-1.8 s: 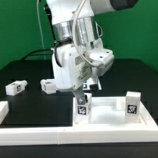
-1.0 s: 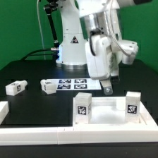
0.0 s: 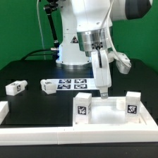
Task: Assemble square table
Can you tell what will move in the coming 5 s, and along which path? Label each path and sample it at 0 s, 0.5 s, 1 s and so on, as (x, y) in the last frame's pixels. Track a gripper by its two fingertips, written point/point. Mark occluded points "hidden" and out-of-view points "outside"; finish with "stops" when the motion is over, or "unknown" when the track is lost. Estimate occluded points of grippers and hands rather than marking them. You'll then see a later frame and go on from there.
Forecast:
white square tabletop: (107, 114) (107, 114) (107, 114) (107, 114) (108, 114) (104, 112) (98, 110) (92, 108) (87, 107) (83, 106) (82, 105)
white tagged table leg: (83, 109) (83, 109) (83, 109) (84, 109) (85, 109) (85, 108) (86, 107) (97, 105) (108, 99) (106, 95) (107, 90)
white tagged table leg: (133, 107) (133, 107) (133, 107) (133, 107) (134, 107) (131, 104) (127, 99) (122, 92) (113, 85) hidden hidden
gripper: (103, 88)/(105, 97) (101, 93)/(104, 103) (101, 96)/(103, 102) (102, 98)/(102, 99) (102, 98)/(102, 99) (93, 97)/(93, 97) (83, 96)/(84, 97) (69, 98)/(71, 98) (61, 99)/(63, 99) (58, 100)/(60, 100) (65, 106)/(66, 106)

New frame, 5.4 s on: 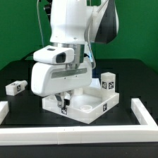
white square tabletop: (81, 103) (75, 106) (85, 110) (92, 112) (102, 114) (106, 114) (108, 115) stops
white tagged table leg: (108, 85) (102, 85) (104, 88) (105, 90) (116, 90) (121, 91) (124, 91) stops
white tagged table leg: hidden hidden (67, 90) (66, 90) (76, 91) (80, 91) (83, 92) stops
gripper: (62, 106)/(64, 106) (66, 112)/(67, 111) (77, 115)/(77, 115) (91, 120)/(91, 119) (105, 125)/(104, 124) (110, 125)/(110, 124) (110, 127)/(109, 122) (110, 131)/(107, 119) (107, 130)/(105, 118) (65, 76)/(72, 70) (50, 78)/(67, 73)

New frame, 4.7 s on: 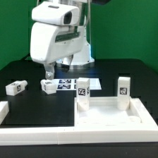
gripper: (51, 78)/(63, 72) (47, 80)/(68, 77) (45, 74)/(66, 71) (48, 74)/(69, 71) (55, 76)/(72, 71) (56, 78)/(73, 72) (43, 79)/(61, 75) (38, 83)/(55, 78) (37, 88)/(56, 85) (41, 88)/(59, 85) (46, 87)/(54, 85)

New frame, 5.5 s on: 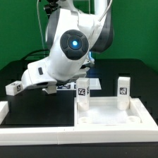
white tagged table leg: (49, 86) (47, 69) (47, 56) (48, 49) (62, 53) (86, 61) (96, 70) (107, 82) (121, 87) (134, 91) (131, 100)
gripper: (46, 87)/(54, 85) (42, 62)/(51, 61) (43, 58)/(52, 56) (40, 39)/(51, 38) (60, 42)/(72, 41) (86, 52)/(99, 52) (77, 59)/(90, 58) (103, 76)/(116, 74) (107, 77)/(120, 76) (126, 82)/(139, 81) (122, 91)/(135, 89)

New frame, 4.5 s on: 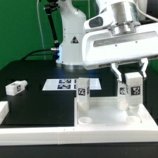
white tagged table leg: (134, 91) (131, 100) (133, 101) (133, 104) (135, 106) (136, 106) (138, 106) (138, 106) (138, 106) (135, 106) (134, 106)
gripper: (126, 82)/(139, 81) (122, 91)/(135, 89) (125, 92)/(138, 90) (126, 97)/(138, 95) (127, 98)/(140, 97) (121, 99)/(145, 96) (119, 100)/(147, 96) (123, 100)/(151, 95) (122, 97)/(151, 92) (111, 97)/(140, 94) (119, 102)/(148, 99)

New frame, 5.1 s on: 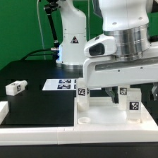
gripper: (119, 102)/(149, 100) (127, 101)/(140, 101) (131, 100)/(140, 103) (133, 100)/(138, 104) (124, 101)/(146, 107) (122, 101)/(152, 99) (129, 100)/(143, 100) (130, 99)/(140, 102) (132, 99)/(140, 104) (123, 100)/(149, 104) (123, 102)/(152, 100)

